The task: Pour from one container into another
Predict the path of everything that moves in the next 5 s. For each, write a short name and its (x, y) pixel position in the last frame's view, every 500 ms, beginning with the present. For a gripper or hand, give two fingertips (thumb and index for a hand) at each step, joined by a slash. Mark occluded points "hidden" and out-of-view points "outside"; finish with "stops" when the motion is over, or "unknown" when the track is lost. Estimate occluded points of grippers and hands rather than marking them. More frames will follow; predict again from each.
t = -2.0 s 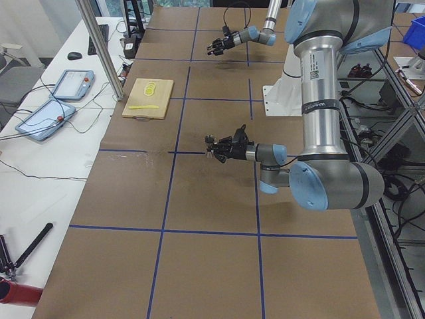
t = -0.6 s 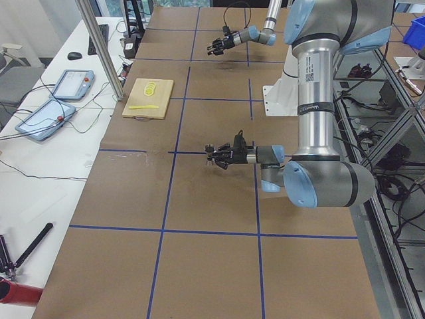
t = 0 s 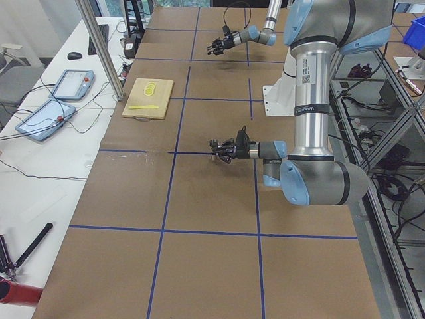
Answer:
person's hand: outside outside outside outside outside outside outside (354, 60)/(351, 62) (365, 89)/(363, 92) (369, 112)/(368, 116) (366, 127)/(368, 133)
robot's left gripper: (211, 153)/(212, 150) (214, 152)/(215, 149) (215, 153)/(216, 150) (215, 154)/(216, 150) (215, 153)/(216, 150) (215, 153)/(216, 150) (215, 154)/(217, 149) (216, 157)/(219, 143) (214, 151)/(217, 136) (213, 148)/(217, 132) (202, 139)/(208, 125)

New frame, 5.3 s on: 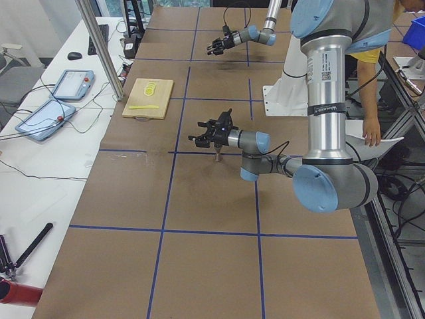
robot's left gripper: (186, 137)/(195, 125) (164, 153)/(177, 145) (141, 180)/(159, 173) (122, 220)/(145, 211) (149, 252)/(164, 229) (188, 245)/(192, 219) (194, 232)/(200, 207) (196, 230)/(202, 207) (199, 237)/(204, 214) stops
robot's right gripper: (207, 54)/(206, 50) (207, 54)/(206, 50) (207, 54)/(206, 50) (207, 54)/(206, 50) (207, 54)/(206, 50) (207, 54)/(206, 50) (207, 54)/(206, 50) (207, 52)/(206, 48) (209, 45)/(208, 41) (209, 49)/(209, 45) (210, 54)/(210, 50)

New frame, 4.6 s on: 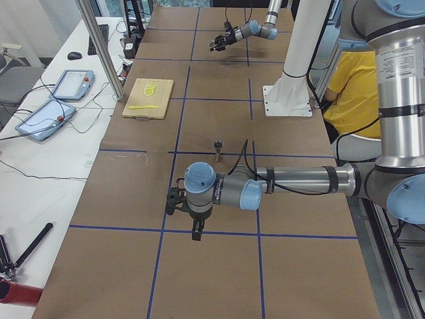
small clear glass: (212, 47) (214, 52) (215, 54) stops
robot's right gripper: (209, 50)/(209, 46) (211, 55)/(210, 51) (212, 58)/(212, 54) (213, 59)/(212, 55) (214, 60)/(213, 54) (214, 60)/(213, 53) (211, 53)/(209, 45) (203, 45)/(201, 37) (197, 29)/(196, 20) (206, 5)/outside (221, 5)/outside

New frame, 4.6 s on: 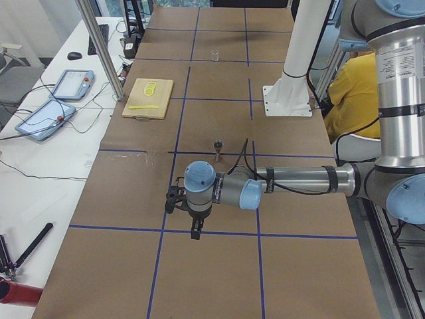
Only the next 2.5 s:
robot's right gripper: (209, 3)/outside (223, 6)/outside (225, 8)/(225, 2) stops

